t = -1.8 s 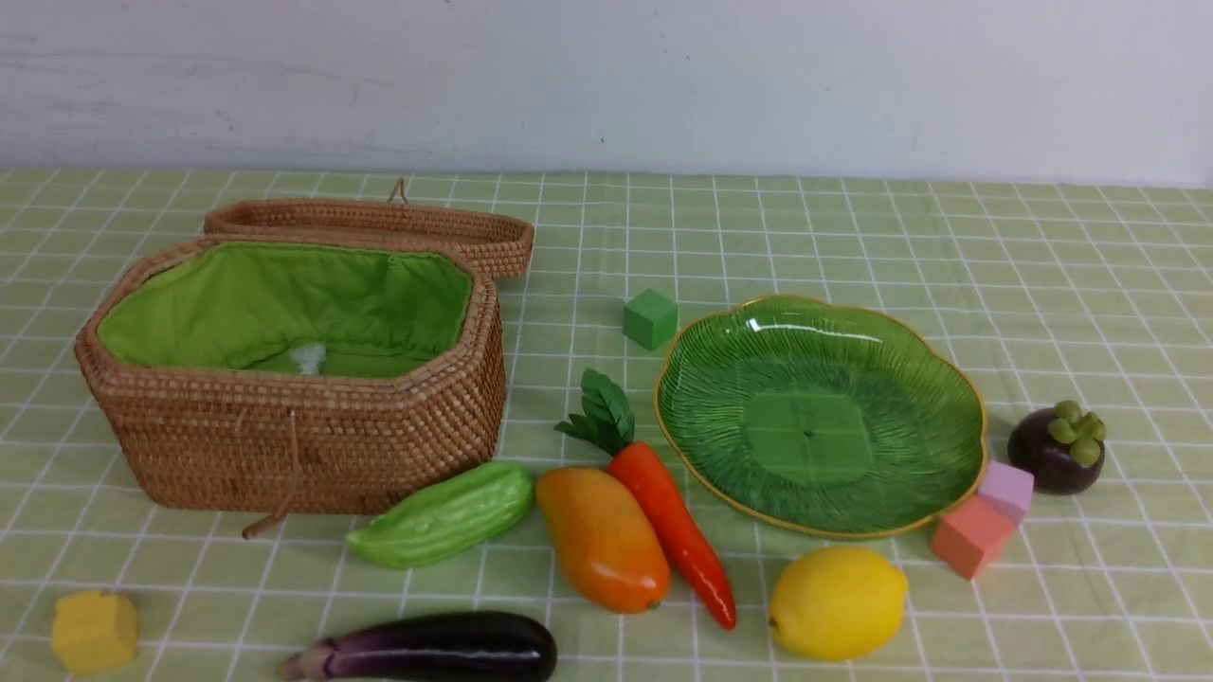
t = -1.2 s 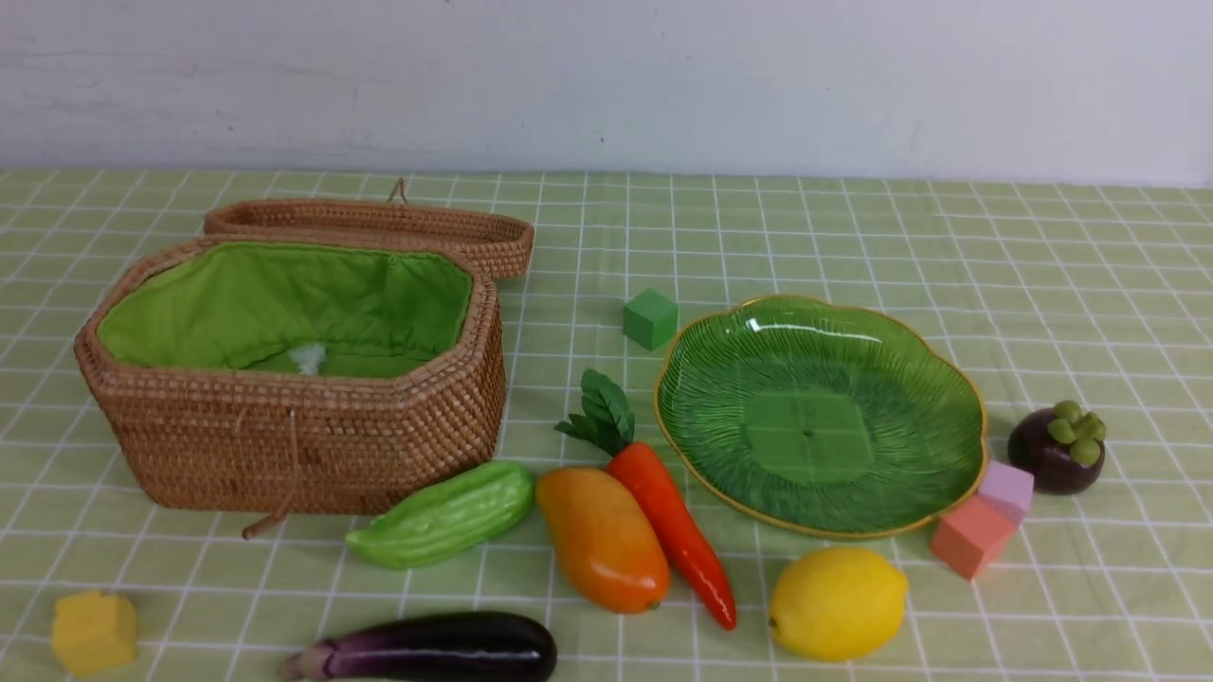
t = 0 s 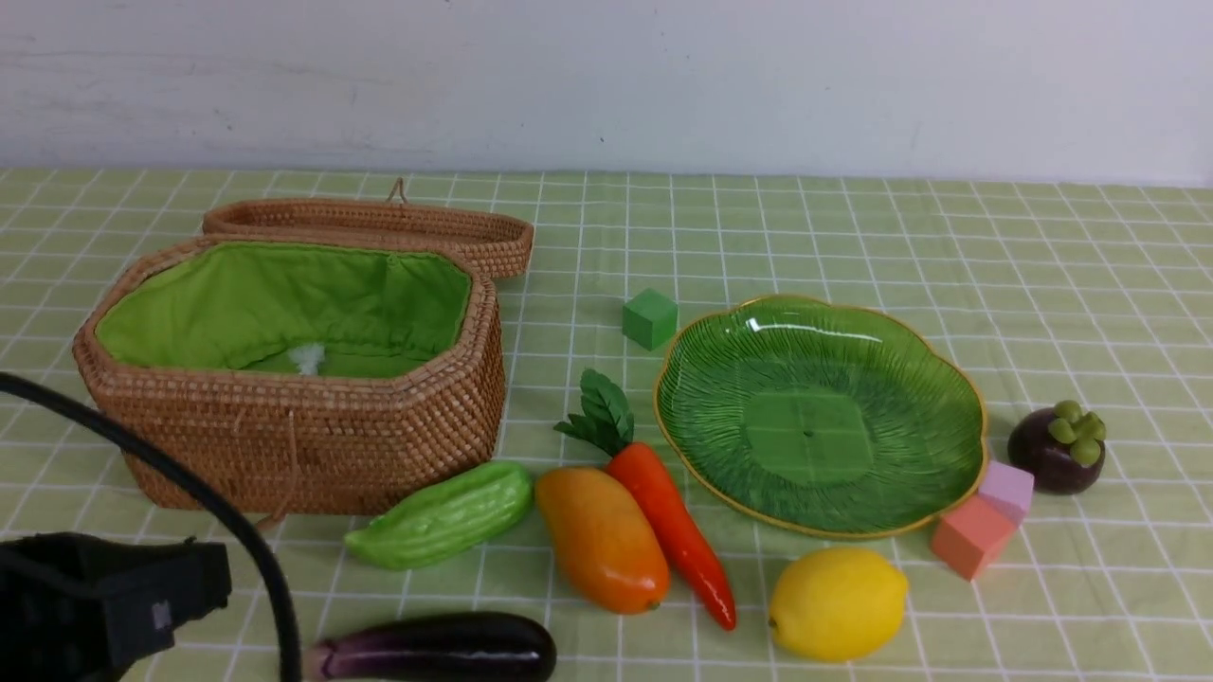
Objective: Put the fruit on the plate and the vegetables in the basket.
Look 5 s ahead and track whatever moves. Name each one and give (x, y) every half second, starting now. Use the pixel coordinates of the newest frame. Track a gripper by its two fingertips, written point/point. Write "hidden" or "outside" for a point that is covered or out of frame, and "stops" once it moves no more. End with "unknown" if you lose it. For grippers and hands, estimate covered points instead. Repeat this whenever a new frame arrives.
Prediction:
purple eggplant: (432, 648) (432, 648) (432, 648) (432, 648) (432, 648) (432, 648) (432, 648) (432, 648) (428, 649) (402, 605) (366, 456)
robot's left gripper: (217, 572)/(217, 572) (306, 595)/(306, 595) (305, 630)/(305, 630) (326, 679)/(326, 679) outside outside (379, 671)/(379, 671) (439, 615)/outside (478, 619)/outside (455, 590)/(464, 661) (306, 215)/(345, 278)

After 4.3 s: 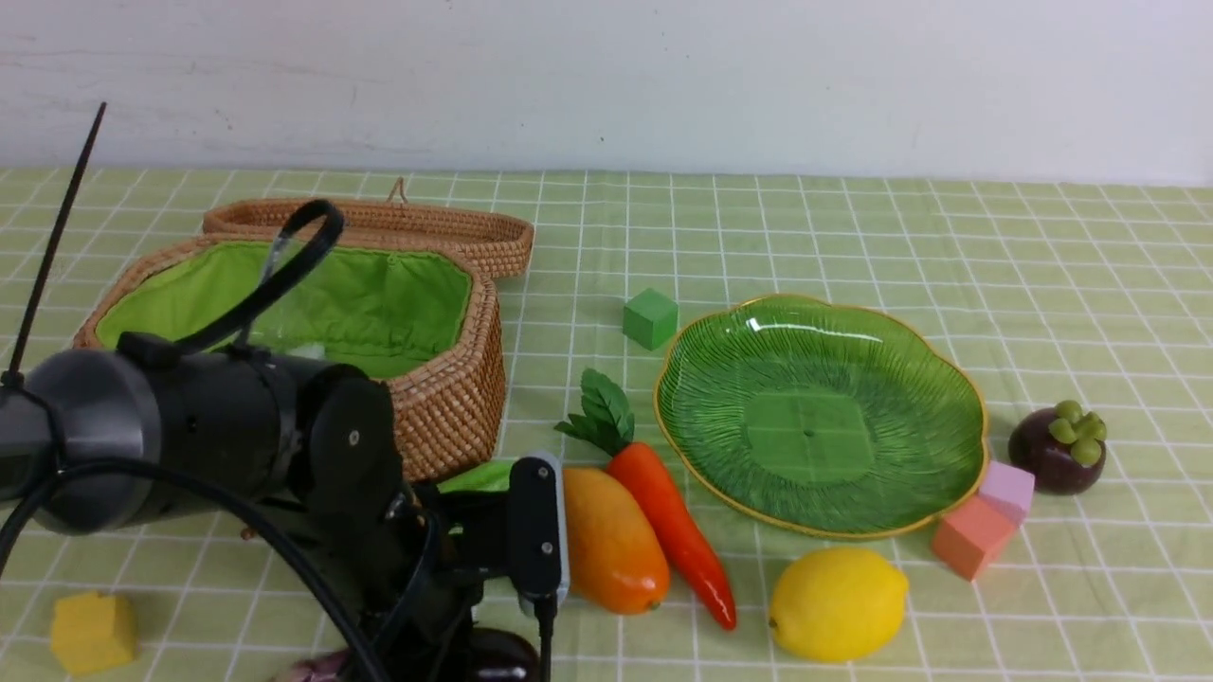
purple eggplant: (417, 665) (381, 516) (344, 366) (361, 340) (360, 375) hidden (360, 375) stops
robot's left gripper: (468, 633)/outside (377, 327)/(411, 399) (294, 187)/(332, 241) (288, 130)/(350, 212) (341, 380)/(341, 380) (384, 568)/(389, 573) (371, 514)/(434, 587) (397, 540)/(432, 582) (401, 561)/(437, 592) (404, 493)/(467, 558) (411, 533)/(459, 591)

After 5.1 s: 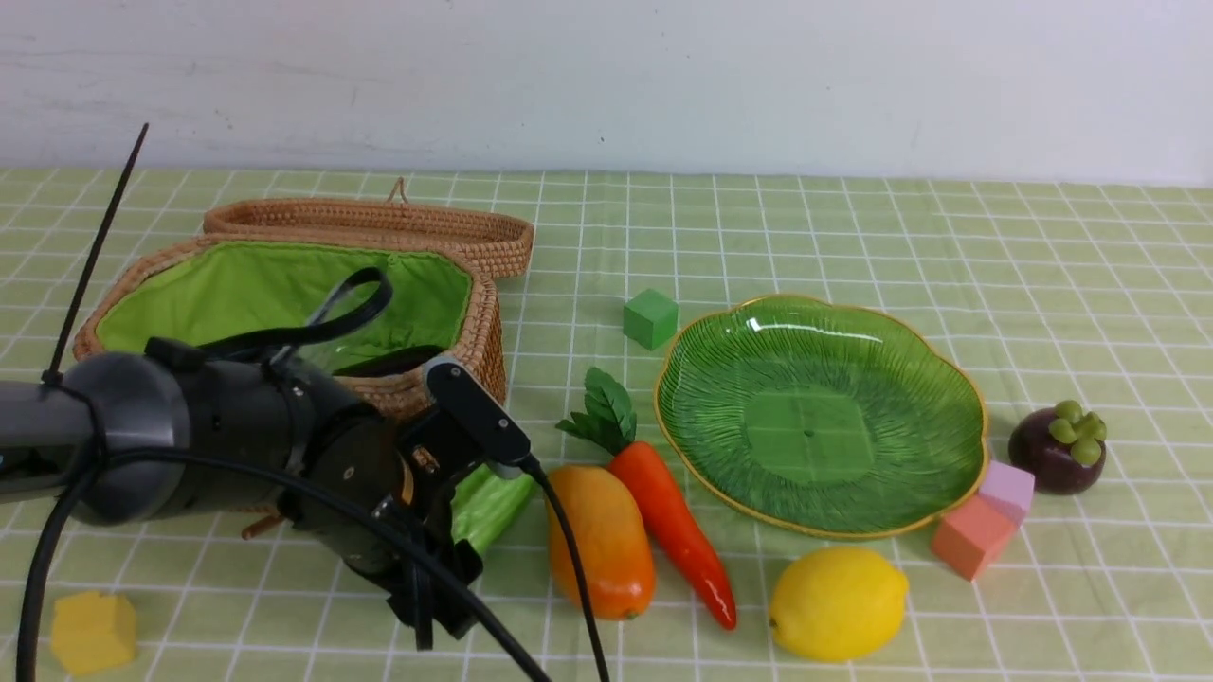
green bitter gourd: (464, 523) (457, 520) (475, 486) (382, 270) (300, 230) hidden hidden hidden (237, 369) (237, 369) hidden
orange mango: (599, 542) (599, 542) (599, 542) (599, 542) (599, 542) (599, 542) (599, 542) (599, 542) (599, 542) (593, 543) (592, 512)
robot's left gripper: (413, 540)/(456, 593) (400, 564)/(434, 605) (402, 566)/(437, 613) (336, 261)/(382, 309) (223, 237)/(271, 278) (211, 245)/(294, 274) (501, 526)/(501, 526) (592, 553)/(673, 582) (564, 535)/(664, 564) (558, 540)/(644, 569) (564, 500)/(564, 500)

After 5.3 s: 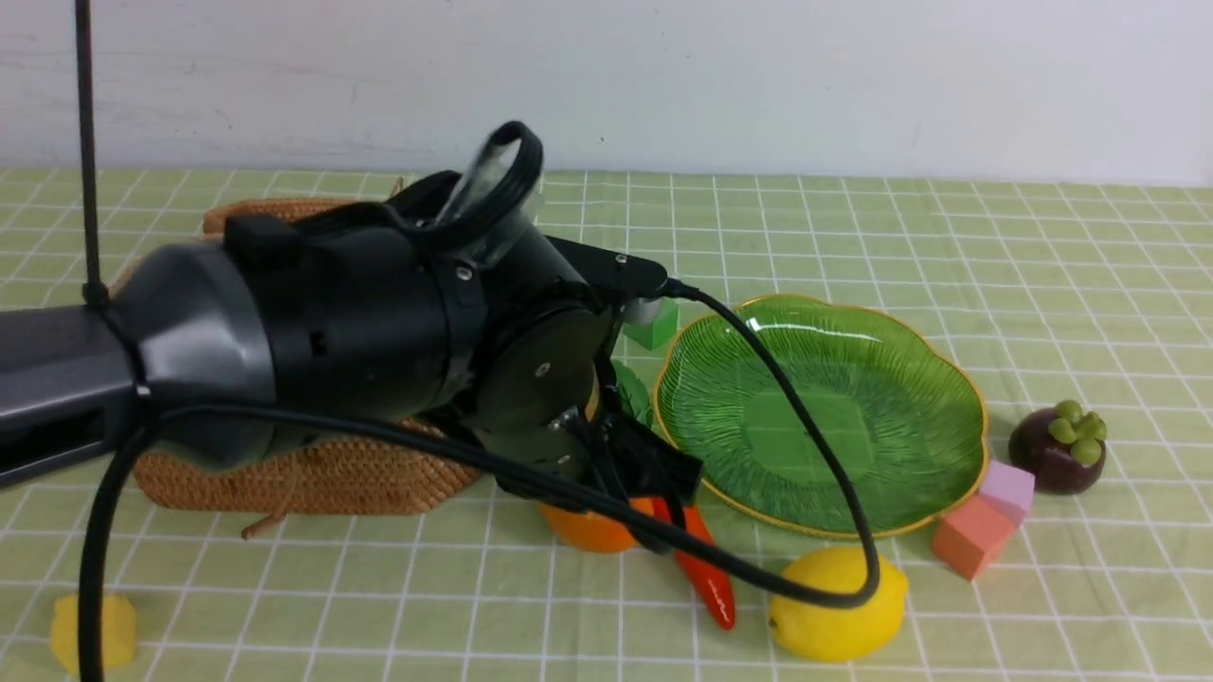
orange mango: (593, 487) (594, 487) hidden hidden (573, 477) (571, 476) (572, 472) (569, 467) (577, 450) stops
robot's left gripper: (576, 485)/(577, 485) (562, 483)/(663, 492) (543, 525)/(640, 525) (524, 547)/(606, 549) (545, 468)/(631, 477) (537, 479)/(622, 496) (544, 481)/(624, 498) (533, 486)/(612, 501) (567, 503)/(567, 503) (564, 440)/(634, 451) (567, 411)/(647, 427)

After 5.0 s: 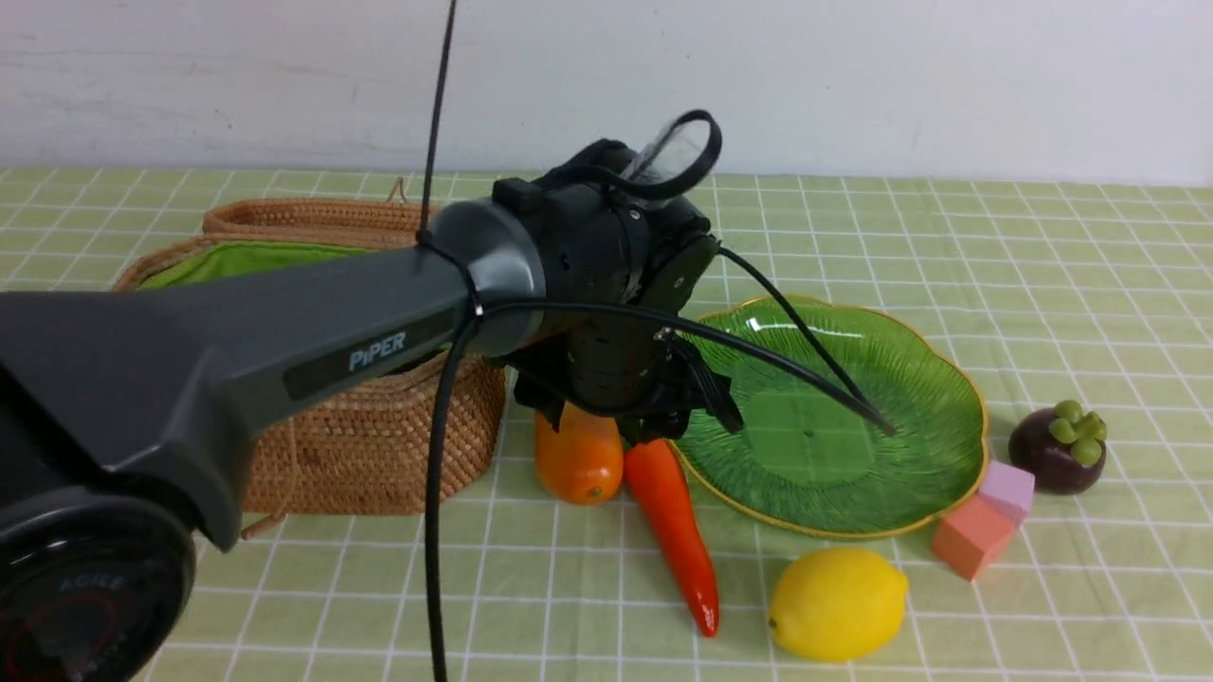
orange mango: (578, 443) (578, 443) (578, 443) (575, 444) (575, 445) (577, 446) (572, 451) (601, 425) (677, 352) (809, 387) (914, 436)
robot's left gripper: (565, 410)/(645, 426) (553, 407)/(630, 424) (555, 409)/(631, 423) (550, 410)/(625, 430) (557, 405)/(621, 419) (546, 397)/(631, 418) (541, 436)/(619, 457) (538, 416)/(616, 437) (647, 335)/(731, 351) (811, 357)/(888, 387) (804, 348)/(884, 379)

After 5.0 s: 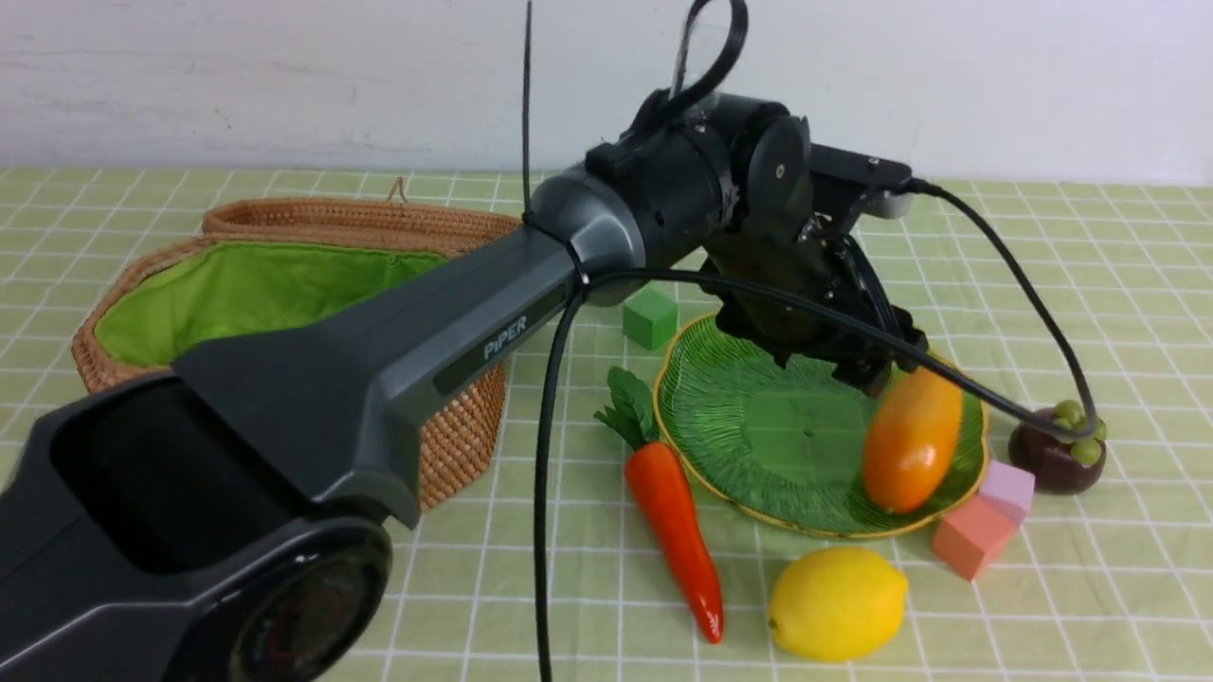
orange mango: (914, 436) (890, 431) (830, 457) (834, 455) (858, 444) (853, 447) (845, 451) stops
carrot with green leaves: (669, 508) (669, 508) (669, 508) (669, 508) (669, 508) (669, 508) (660, 508) (638, 511) (628, 518) (525, 437) (362, 296)
robot's left gripper: (804, 348)/(884, 379) (811, 191)/(811, 191) (561, 265)/(561, 265) (216, 486)/(216, 486) (128, 506)/(128, 506) (127, 516)/(127, 516) (126, 536)/(126, 536) (126, 537)/(126, 537) (123, 565)/(123, 565) (108, 566)/(108, 566) outside
robot's right gripper: outside outside outside (955, 492)/(958, 491) (712, 523)/(716, 521) (640, 578)/(681, 555) (650, 591)/(708, 556) (644, 594)/(699, 568) (640, 590)/(678, 571) (624, 466)/(667, 447) (368, 279)/(399, 240)

